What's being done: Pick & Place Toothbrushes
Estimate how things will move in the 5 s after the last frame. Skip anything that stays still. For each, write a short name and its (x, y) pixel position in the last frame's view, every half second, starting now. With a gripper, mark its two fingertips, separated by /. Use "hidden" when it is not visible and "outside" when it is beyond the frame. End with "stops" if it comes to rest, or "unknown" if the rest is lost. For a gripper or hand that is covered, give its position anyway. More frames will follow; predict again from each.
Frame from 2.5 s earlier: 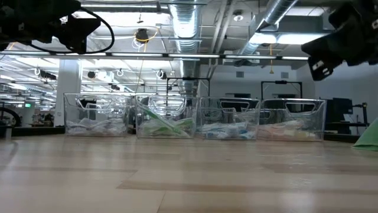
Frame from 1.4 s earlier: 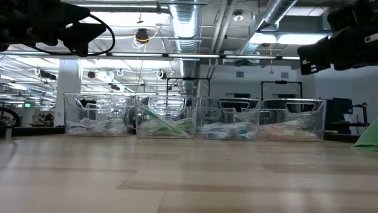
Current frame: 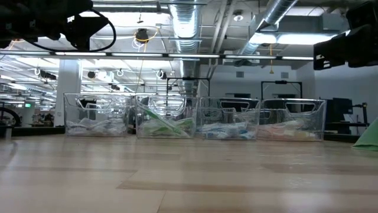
robot's left gripper: (107, 19)/(93, 5) (106, 22)/(91, 8) (105, 22)/(90, 8) (99, 17)/(97, 15) (92, 24)/(92, 24) (82, 26)/(82, 26) (87, 31)/(87, 31) (86, 38)/(86, 38) (82, 37)/(82, 37) (83, 37)/(82, 37) (87, 40)/(87, 40)

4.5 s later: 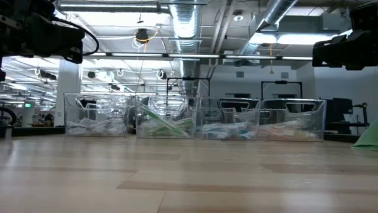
robot's left gripper: (83, 37)/(82, 37) (87, 40)/(87, 40) (88, 38)/(88, 37) (88, 36)/(88, 36) (88, 35)/(88, 35) (88, 35)/(88, 35) (88, 34)/(88, 34) (88, 33)/(88, 33) stops

